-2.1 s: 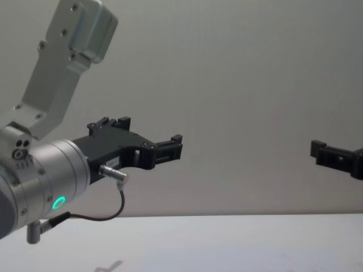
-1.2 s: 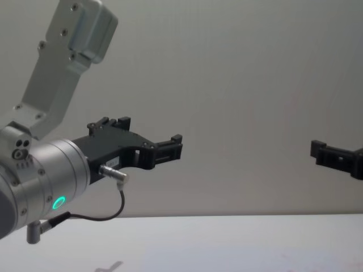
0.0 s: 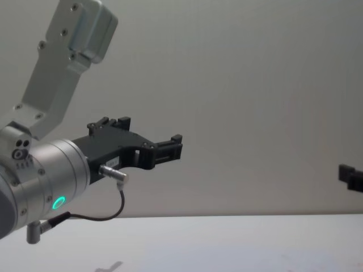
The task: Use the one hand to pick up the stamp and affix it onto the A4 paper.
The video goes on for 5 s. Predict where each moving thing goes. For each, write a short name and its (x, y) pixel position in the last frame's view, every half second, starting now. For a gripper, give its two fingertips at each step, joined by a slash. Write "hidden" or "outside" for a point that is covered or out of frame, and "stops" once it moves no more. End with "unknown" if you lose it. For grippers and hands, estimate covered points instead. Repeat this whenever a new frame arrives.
right gripper: (342, 172)/(362, 159) (356, 190)/(362, 177) outside outside outside outside (360, 256)/(362, 245) (359, 258)/(362, 247) (362, 257)/(362, 246) outside outside

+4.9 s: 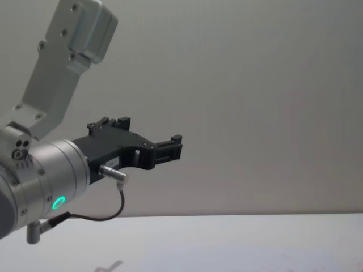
wooden stamp: hidden hidden hidden hidden hidden hidden hidden (351, 231) (299, 227) (271, 233) (261, 245)
right gripper: outside outside outside outside outside outside outside (338, 222)/(352, 218) (288, 218)/(301, 215) (260, 227)/(274, 223) (251, 240)/(264, 236)

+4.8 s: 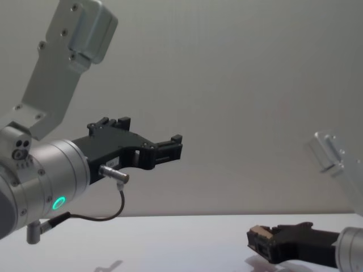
wooden stamp: (261, 242) (262, 250) (263, 250) (269, 221) (275, 192) (330, 202) hidden hidden hidden hidden hidden
right gripper: (251, 237)/(264, 233) (251, 245)/(265, 240) (252, 246)/(266, 241) (258, 215)/(272, 211) (264, 185)/(278, 181) (317, 195)/(331, 190) outside outside outside outside (359, 257)/(362, 246)

